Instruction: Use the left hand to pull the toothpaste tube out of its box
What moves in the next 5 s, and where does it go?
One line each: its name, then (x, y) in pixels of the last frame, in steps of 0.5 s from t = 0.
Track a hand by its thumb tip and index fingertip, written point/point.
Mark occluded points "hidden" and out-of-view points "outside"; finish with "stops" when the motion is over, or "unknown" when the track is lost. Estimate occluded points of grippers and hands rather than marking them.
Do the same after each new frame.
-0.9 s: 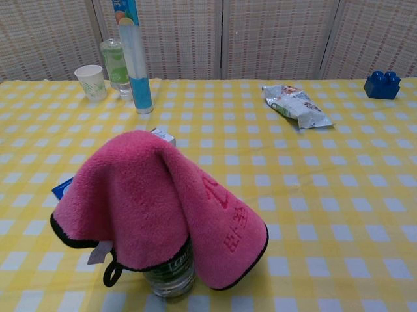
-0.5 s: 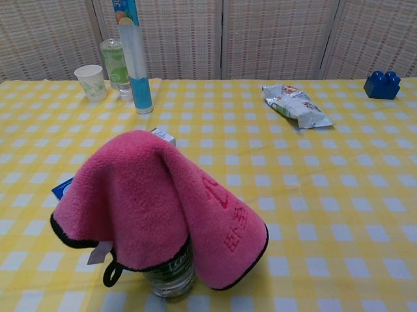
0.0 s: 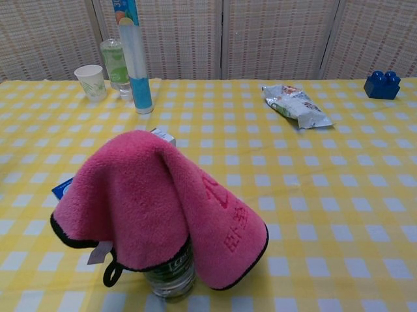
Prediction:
blue and white toothpaste box: (115, 170) (115, 170) (115, 170) (115, 170) (112, 167) (98, 155) (98, 154) (98, 154) (99, 154) (93, 152) (74, 136)
left robot hand: outside (16, 159)/(83, 101) (66, 191)/(133, 143) (80, 210)/(143, 162) (74, 220)/(129, 169) (61, 198)/(99, 154) (45, 166)/(90, 116) (44, 167)/(83, 125) (50, 172)/(80, 139) (42, 167)/(69, 138) (24, 143)/(50, 114)

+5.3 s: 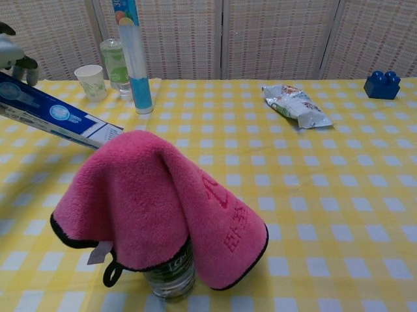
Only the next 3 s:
blue and white toothpaste box: (54, 114) (21, 91) (0, 73) (17, 72) (78, 95) (133, 129) (135, 151)
white floral toothpaste tube: hidden (77, 122) (83, 131) (89, 139) stops
left robot hand: (5, 113)/(32, 84) (0, 89)/(10, 53) outside outside (39, 84)/(66, 35) (89, 110)/(120, 63) (85, 132)/(120, 79)

